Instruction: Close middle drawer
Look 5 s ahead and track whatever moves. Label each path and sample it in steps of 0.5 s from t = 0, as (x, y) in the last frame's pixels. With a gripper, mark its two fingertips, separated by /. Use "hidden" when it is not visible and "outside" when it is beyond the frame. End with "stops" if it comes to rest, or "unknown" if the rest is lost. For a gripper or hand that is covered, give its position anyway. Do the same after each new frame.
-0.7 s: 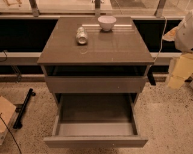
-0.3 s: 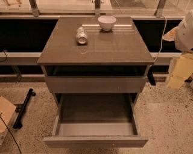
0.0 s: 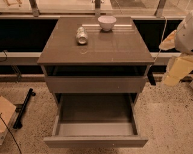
robot gripper: (160, 47)/(163, 86) (153, 71)/(155, 85) (147, 85)/(150, 91) (144, 91)/(147, 96) (143, 97)/(145, 102) (137, 110)/(139, 115) (134, 119)/(136, 123) (134, 125)/(135, 128) (132, 128)/(134, 131) (129, 132)/(131, 136) (128, 139)/(129, 142)

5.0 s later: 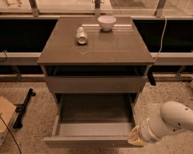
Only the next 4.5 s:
grey middle drawer: (96, 121) (96, 121) (96, 119) (96, 117) (96, 117) (96, 110) (96, 104) (96, 99) (96, 97) (96, 97)
robot gripper: (128, 139)/(129, 142) (126, 142)/(128, 145) (126, 143)/(128, 146) (124, 142)/(127, 145) (122, 140)/(124, 143) (121, 139)/(122, 142) (118, 133)/(119, 135) (114, 125)/(115, 127) (112, 117)/(112, 123) (111, 111)/(110, 121)

